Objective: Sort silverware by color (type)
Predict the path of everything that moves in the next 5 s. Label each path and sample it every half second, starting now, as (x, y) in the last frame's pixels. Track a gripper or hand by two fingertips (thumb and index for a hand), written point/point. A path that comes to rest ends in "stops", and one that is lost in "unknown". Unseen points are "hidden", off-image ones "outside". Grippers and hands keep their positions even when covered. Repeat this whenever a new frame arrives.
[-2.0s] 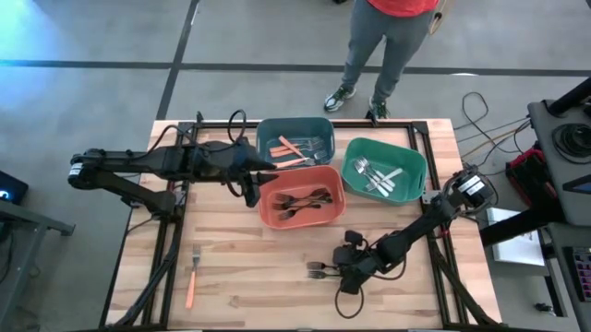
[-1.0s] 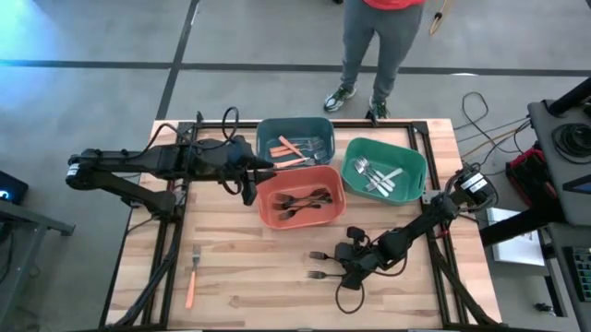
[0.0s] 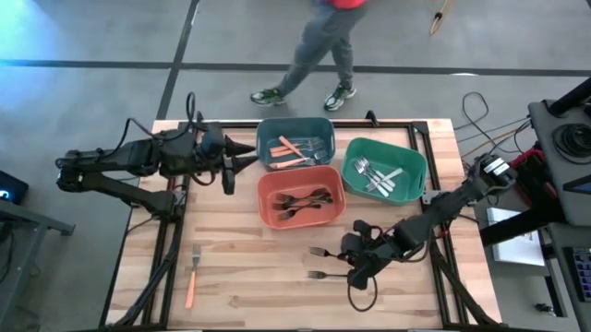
black fork: (336, 256) (315, 220) (302, 200) stops
orange-handled fork: (193, 276) (193, 276) (193, 276) (193, 276) (193, 276) (193, 276) (193, 276) (193, 276) (193, 276) (198, 270) (203, 265)
robot's left gripper: (256, 149)/(259, 156) (246, 138)/(249, 145) (234, 139)/(237, 144) (241, 148)/(244, 151) (215, 194)/(221, 196) (205, 232)/(212, 235) (196, 255)/(203, 257) (188, 268)/(196, 270) (189, 270)/(199, 273) (193, 270)/(198, 272) (197, 272)/(198, 272)
robot's right gripper: (339, 258)/(339, 258) (318, 216)/(318, 216) (308, 196)/(308, 196) (304, 199)/(304, 199) (301, 199)/(301, 198) (300, 200)/(300, 197) (300, 196)/(301, 189) (298, 181)/(299, 174) stops

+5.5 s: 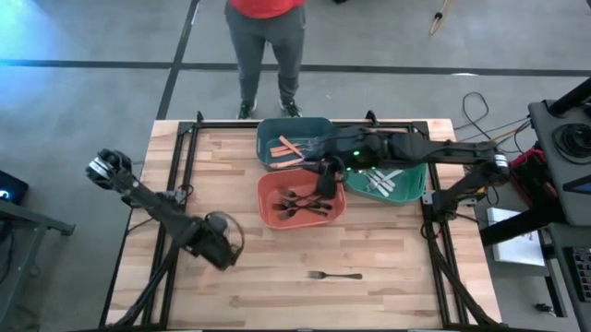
orange-handled fork: (209, 259) (211, 219) (221, 185) (247, 141) (262, 124) (267, 113) (286, 114) (292, 129) (297, 133) (297, 139) (296, 142)
robot's left gripper: (217, 253)/(217, 253) (217, 216)/(217, 216) (226, 181)/(226, 181) (248, 128)/(248, 128) (264, 122)/(264, 123) (260, 115)/(260, 115) (292, 108)/(292, 108) (292, 124)/(292, 125) (299, 125)/(299, 125) (300, 130)/(300, 131) (296, 138)/(296, 139)
robot's right gripper: (303, 167)/(305, 162) (313, 171)/(314, 166) (318, 174)/(319, 169) (318, 176)/(319, 171) (321, 174)/(321, 170) (321, 172)/(322, 168) (322, 163)/(322, 160) (324, 154)/(325, 150) (324, 153)/(325, 149) (326, 143)/(327, 140) (326, 141)/(328, 138)

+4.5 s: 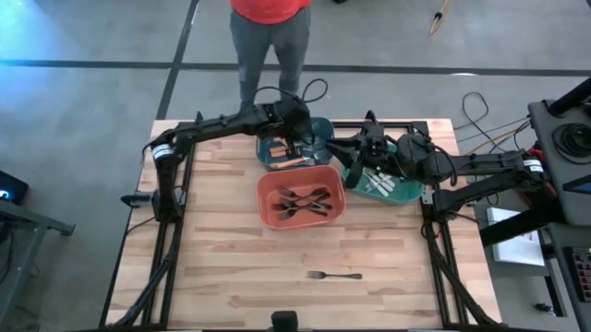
orange-handled fork: (297, 139) (296, 142) (295, 146) (295, 148) (297, 157) stops
robot's left gripper: (300, 130)/(300, 131) (296, 138)/(296, 139) (295, 140)/(295, 140) (295, 140)/(296, 141) (296, 137)/(297, 141) (293, 123)/(295, 128) (287, 128)/(290, 132) (282, 161)/(284, 165) (281, 183)/(283, 188) (265, 186)/(266, 190) (263, 185)/(265, 190)
robot's right gripper: (326, 143)/(327, 140) (326, 141)/(328, 138) (336, 145)/(337, 143) (333, 151)/(335, 149) (333, 151)/(335, 149) (333, 151)/(335, 149) (334, 155)/(336, 153) (328, 173)/(329, 170) (331, 206)/(332, 203) (339, 241)/(340, 238) (350, 275)/(349, 271)

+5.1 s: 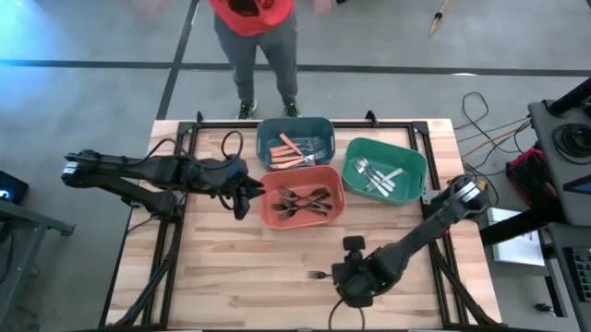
black fork: (334, 275) (334, 275) (334, 275) (334, 275) (334, 275) (334, 277) (334, 279) (337, 277) (337, 249) (323, 202) (309, 187)
hand on the left: (159, 7)/(148, 17) (235, 7)/(234, 15) (245, 1)/(247, 8) stops
hand on the right: (315, 6)/(320, 14) outside (318, 0)/(313, 4) stops
robot's right gripper: (347, 273)/(347, 269) (331, 285)/(331, 281) (328, 288)/(328, 278) (329, 288)/(329, 277) (329, 286)/(329, 275) (328, 287)/(328, 278) (327, 284)/(327, 283) (330, 281)/(330, 280) (330, 256)/(330, 256) (315, 187)/(315, 186) (303, 181)/(303, 180)

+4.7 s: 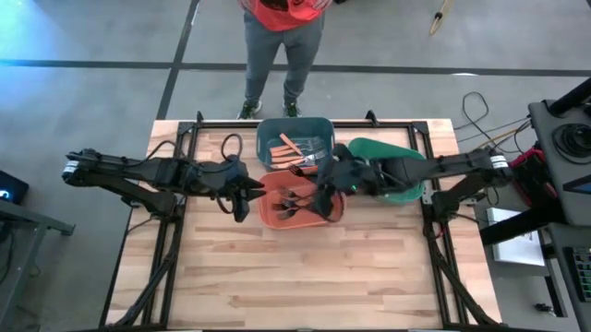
black fork: (313, 182) (307, 191) (303, 200) (304, 204) (308, 212) stops
robot's left gripper: (265, 187)/(267, 192) (247, 164)/(249, 169) (240, 152)/(243, 155) (242, 152)/(245, 155) (242, 152)/(244, 155) (220, 158)/(221, 161) (214, 167)/(215, 170) (216, 168)/(217, 172) (228, 180)/(229, 185) stops
robot's right gripper: (307, 177)/(307, 177) (300, 189)/(300, 188) (301, 204)/(300, 203) (300, 205)/(300, 204) (296, 205)/(296, 197) (308, 184)/(308, 178) (329, 182)/(330, 176) (349, 174)/(350, 168) (362, 168)/(364, 163) (370, 172)/(372, 167) (378, 170)/(380, 165)

